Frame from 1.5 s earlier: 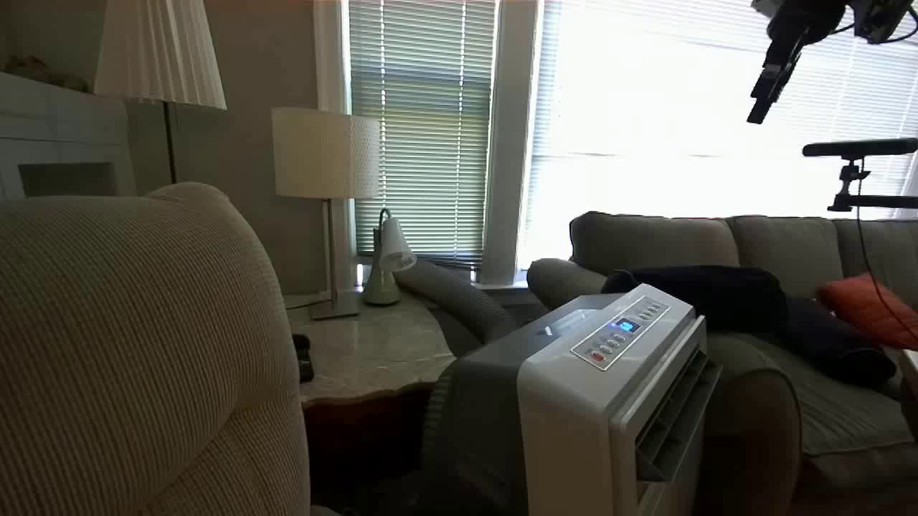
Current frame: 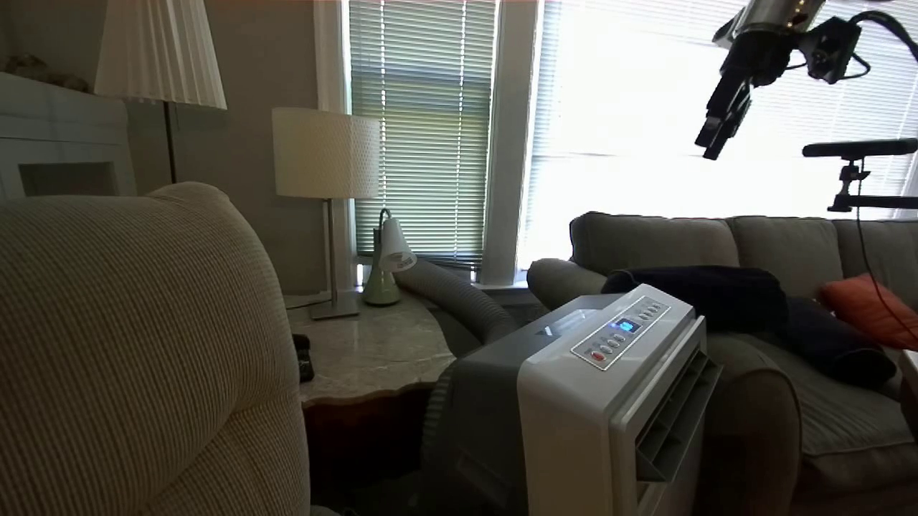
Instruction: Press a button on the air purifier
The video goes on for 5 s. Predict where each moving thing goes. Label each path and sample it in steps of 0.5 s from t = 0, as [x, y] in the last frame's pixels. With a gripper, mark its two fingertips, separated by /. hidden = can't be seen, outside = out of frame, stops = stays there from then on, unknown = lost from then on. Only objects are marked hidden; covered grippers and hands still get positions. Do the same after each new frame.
gripper: [709, 159]/[702, 148] [691, 202]/[680, 199] [684, 238]/[672, 242] [685, 246]/[672, 251] [679, 256]/[672, 259] [666, 274]/[666, 275] [659, 290]/[659, 290] [662, 300]/[662, 300] stops

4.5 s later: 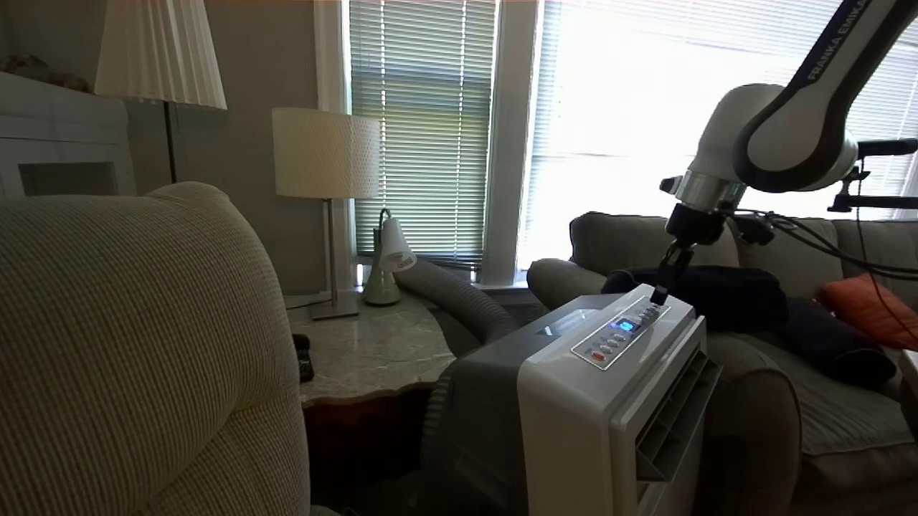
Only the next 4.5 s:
gripper: [657, 304]/[657, 304] [658, 302]/[658, 302] [659, 303]/[659, 303] [658, 304]/[657, 304] [657, 305]/[657, 305] [657, 306]/[657, 306] [673, 292]/[672, 294] [700, 258]/[697, 265] [718, 231]/[714, 239] [718, 233]/[715, 241]

